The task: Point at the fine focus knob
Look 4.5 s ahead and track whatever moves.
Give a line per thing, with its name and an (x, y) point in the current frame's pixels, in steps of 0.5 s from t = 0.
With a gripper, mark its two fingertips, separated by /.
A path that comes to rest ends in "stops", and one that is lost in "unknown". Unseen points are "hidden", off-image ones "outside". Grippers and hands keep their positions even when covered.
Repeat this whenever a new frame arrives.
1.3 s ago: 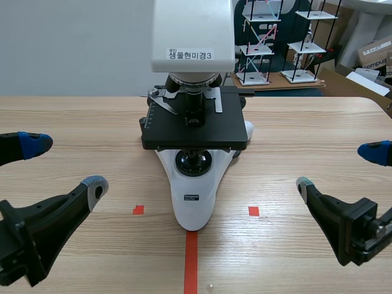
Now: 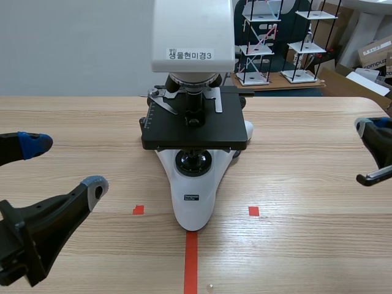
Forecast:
robot's right gripper: (369, 124)/(371, 123) (328, 104)/(328, 104) (306, 95)/(306, 95) (295, 102)/(296, 102) stops

